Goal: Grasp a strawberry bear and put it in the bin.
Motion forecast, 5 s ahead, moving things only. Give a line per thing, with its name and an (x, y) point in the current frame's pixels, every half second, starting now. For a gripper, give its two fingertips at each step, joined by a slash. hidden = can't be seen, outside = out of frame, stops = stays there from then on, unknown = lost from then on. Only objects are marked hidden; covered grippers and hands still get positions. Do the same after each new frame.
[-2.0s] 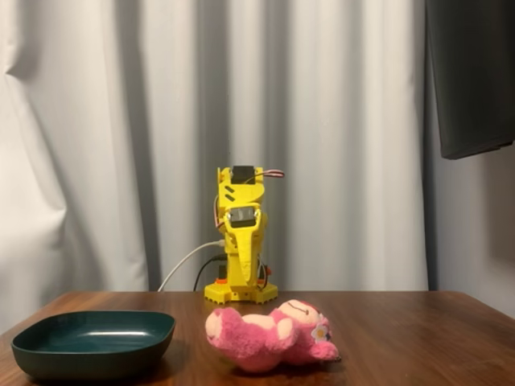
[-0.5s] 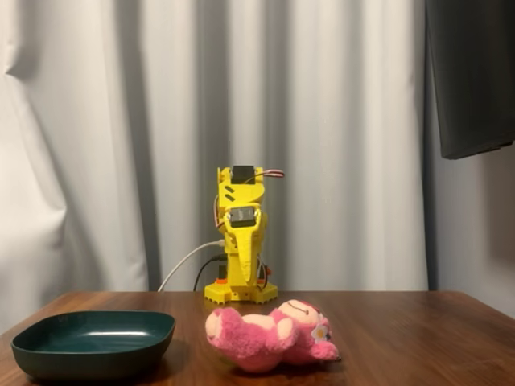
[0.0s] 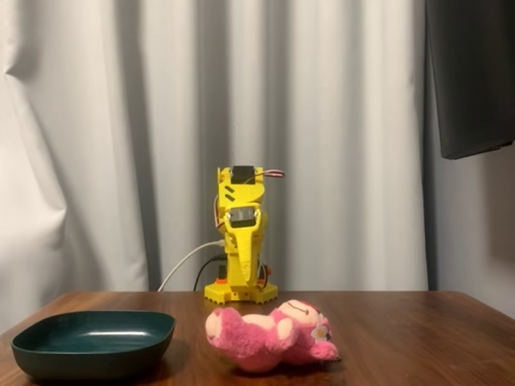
yellow gripper: (248, 284)/(248, 282) (248, 284)/(248, 282) (247, 284)/(247, 282) (245, 276)/(245, 275) (242, 250)/(242, 251) (243, 271)/(242, 270) (255, 294)/(251, 292) (267, 316)/(261, 313) (270, 334)/(263, 328) (271, 352)/(265, 341) (271, 364)/(266, 352)

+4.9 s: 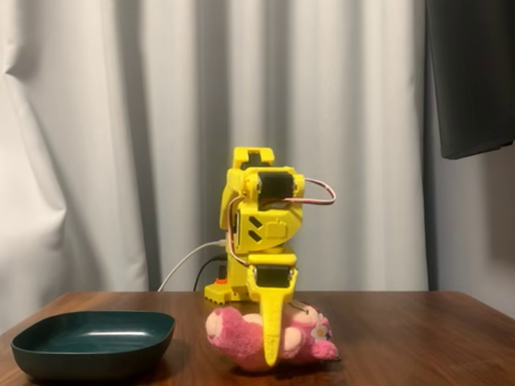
pink plush bear: (271, 336) (273, 322) (270, 265) (232, 167) (170, 186) (134, 213) (106, 231) (82, 266) (60, 323) stops
yellow gripper: (271, 366)/(266, 352) (270, 348)/(267, 341) (265, 279)/(263, 279) (223, 171)/(227, 182) (153, 190)/(167, 201) (114, 216)/(132, 230) (85, 233)/(106, 248) (68, 222)/(97, 249) (75, 221)/(105, 245) (197, 195)/(203, 200) (236, 246)/(236, 246)

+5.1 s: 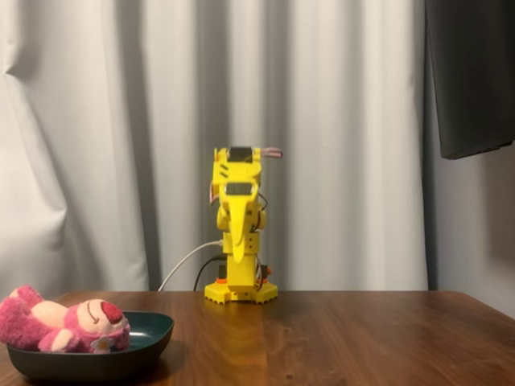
yellow gripper: (238, 261)/(238, 261) (236, 271)/(236, 270) (234, 282)/(234, 280) (233, 289)/(234, 286) (236, 288)/(236, 286) stops

